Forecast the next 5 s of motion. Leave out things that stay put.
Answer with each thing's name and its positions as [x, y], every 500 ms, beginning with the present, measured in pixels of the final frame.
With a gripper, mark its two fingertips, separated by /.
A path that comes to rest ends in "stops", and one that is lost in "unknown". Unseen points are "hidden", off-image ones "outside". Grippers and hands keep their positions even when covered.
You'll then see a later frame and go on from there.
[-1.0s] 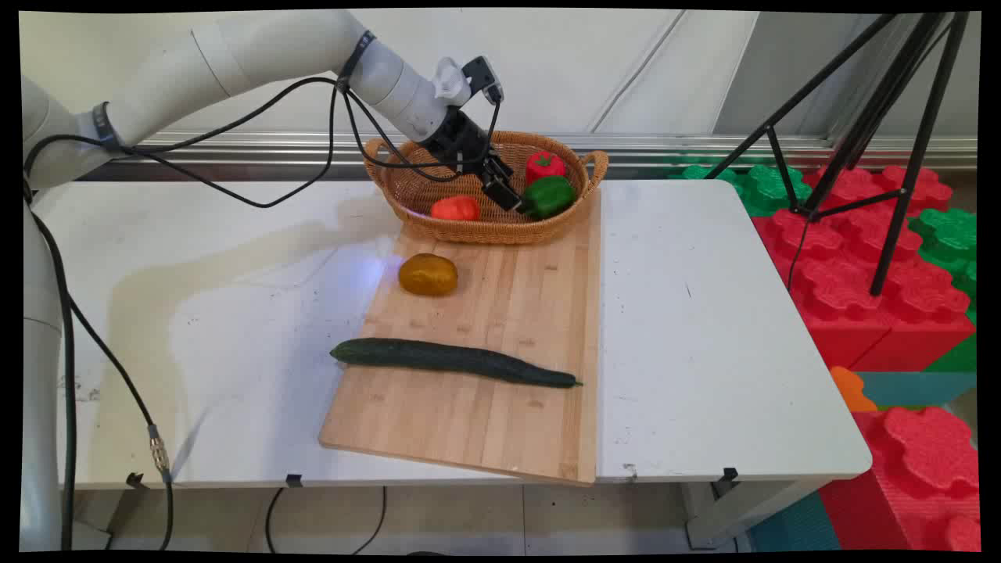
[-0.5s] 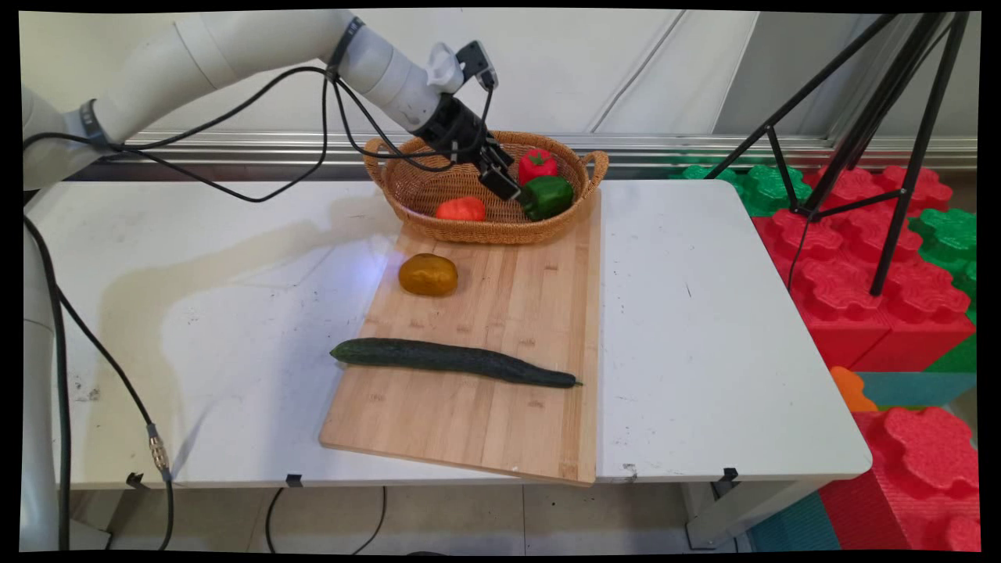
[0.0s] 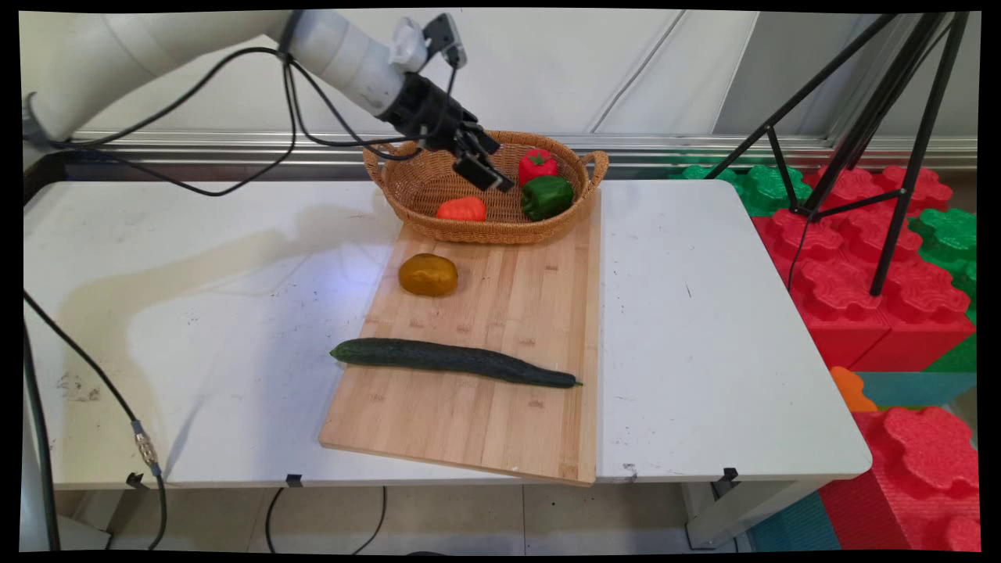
long dark green cucumber: [455, 360] [455, 360] [455, 360] [455, 360] [455, 360] [455, 360] [455, 360] [455, 360] [457, 364] [463, 353] [468, 304]
black robot gripper: [510, 188]/[497, 147] [473, 196]/[463, 152] [431, 216]/[426, 170] [403, 255]/[404, 205] [378, 297]/[385, 243] [359, 341]/[373, 286] [360, 371]/[374, 314] [371, 374]/[383, 331] [380, 369]/[386, 344] [379, 357]/[385, 331] [370, 316]/[377, 288]

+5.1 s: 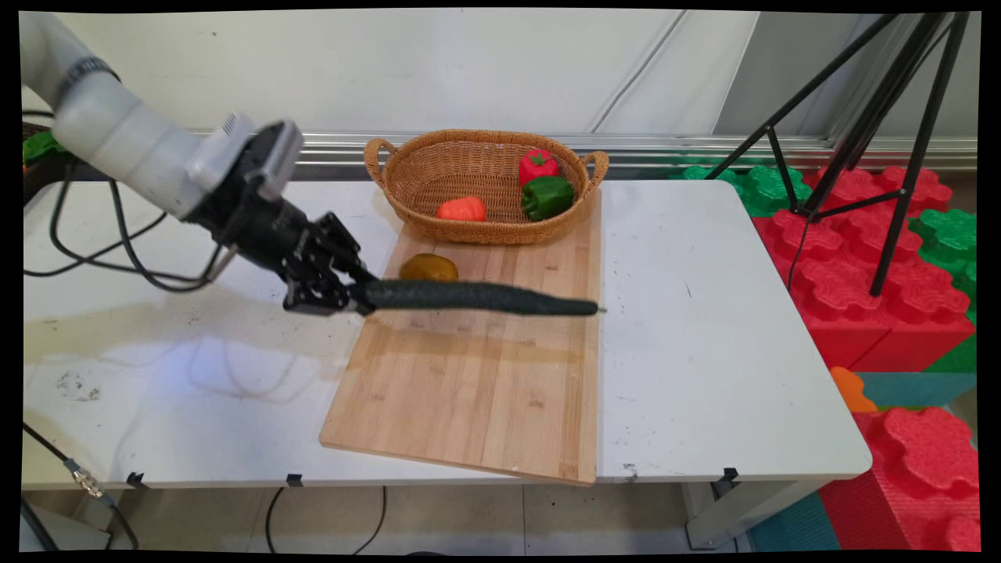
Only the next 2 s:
long dark green cucumber: [469, 297] [463, 227] [456, 156] [460, 143] [465, 139]
black robot gripper: [369, 310]/[375, 281] [368, 246]/[372, 218] [368, 182]/[368, 155] [379, 165]/[379, 140] [388, 158]/[388, 135]

